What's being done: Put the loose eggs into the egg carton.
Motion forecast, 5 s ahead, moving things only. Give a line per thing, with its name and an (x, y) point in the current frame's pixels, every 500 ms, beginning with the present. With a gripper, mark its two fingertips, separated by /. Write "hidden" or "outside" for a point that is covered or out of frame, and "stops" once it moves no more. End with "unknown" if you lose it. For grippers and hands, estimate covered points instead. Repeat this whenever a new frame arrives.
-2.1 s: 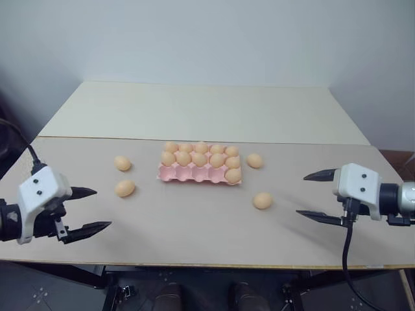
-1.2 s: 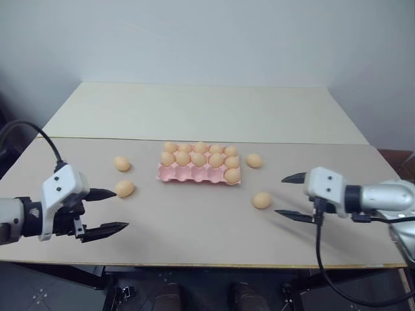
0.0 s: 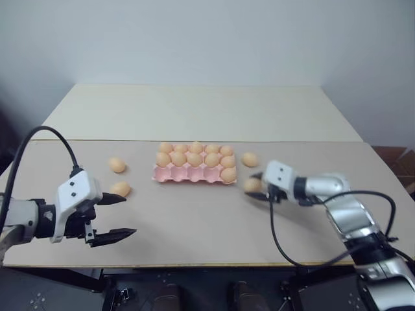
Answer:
brown egg: (252, 186) (220, 167) (212, 173) (213, 174) (212, 174) stops
brown egg: (250, 159) hidden hidden (251, 160) (250, 159) (250, 159) (245, 152) (237, 145) (230, 137) (210, 153) (202, 162)
left gripper: (137, 230)/(127, 200) (134, 232)/(124, 202) (134, 233)/(122, 202) (134, 230)/(123, 200) (135, 225)/(123, 196) (137, 223)/(126, 193) (136, 222)/(126, 193) (136, 223)/(125, 193) (135, 223)/(124, 194) (130, 225)/(117, 196) (124, 227)/(110, 200)
right gripper: (244, 193)/(249, 177) (212, 173)/(219, 152) (217, 182)/(224, 156) (252, 193)/(260, 167) (263, 190)/(274, 166) (241, 170)/(252, 150) (234, 162)/(245, 144) (229, 153)/(238, 137) (224, 144)/(231, 129) (217, 164)/(223, 144) (225, 178)/(231, 153)

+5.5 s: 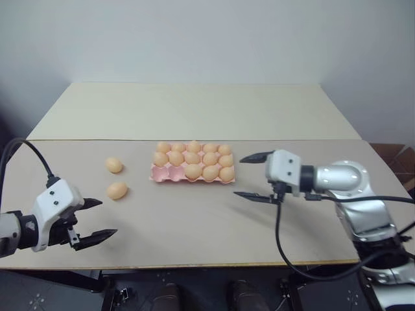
brown egg: (117, 190) (121, 187) (126, 182) (135, 179) (150, 187) (147, 188) (140, 192) (141, 191) (148, 186) (144, 185) (140, 181)
left gripper: (118, 230)/(103, 203) (122, 214)/(104, 194) (130, 200)/(111, 185) (137, 188)/(117, 177) (139, 188)/(120, 176) (140, 198)/(122, 182) (155, 190)/(138, 174) (161, 191)/(144, 176) (154, 195)/(137, 180) (159, 187)/(144, 174) (157, 183)/(146, 173)
right gripper: (233, 192)/(239, 161) (243, 200)/(250, 169) (246, 203)/(254, 172) (248, 205)/(258, 174) (249, 204)/(260, 174) (250, 202)/(261, 173) (249, 198)/(262, 169) stops

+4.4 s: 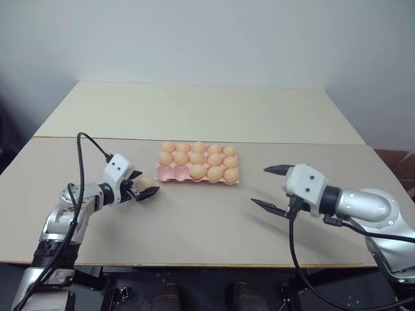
brown egg: (145, 185) (140, 186) (140, 162) (167, 159) (180, 172) stops
brown egg: hidden hidden (125, 163) (121, 163) (119, 164) (120, 164) (121, 164) (121, 164) (123, 165) (135, 164) (150, 162)
left gripper: (160, 187)/(143, 173) (156, 187)/(145, 178) (160, 165)/(148, 153) (184, 160)/(174, 150) (185, 163)/(171, 146) (119, 167)/(93, 153) (112, 175)/(84, 167) (130, 154)/(104, 148) (137, 157)/(114, 155) (147, 160)/(130, 157) (161, 160)/(146, 154)

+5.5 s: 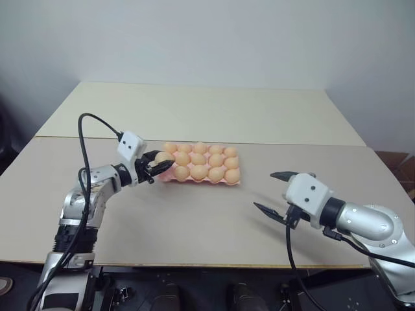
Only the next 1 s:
brown egg: (165, 160) (166, 171) (166, 172)
left gripper: (174, 161)/(162, 152) (155, 181)/(141, 166) (128, 201)/(112, 181)
right gripper: (253, 202)/(269, 175) (260, 205)/(275, 176) (270, 208)/(283, 177)

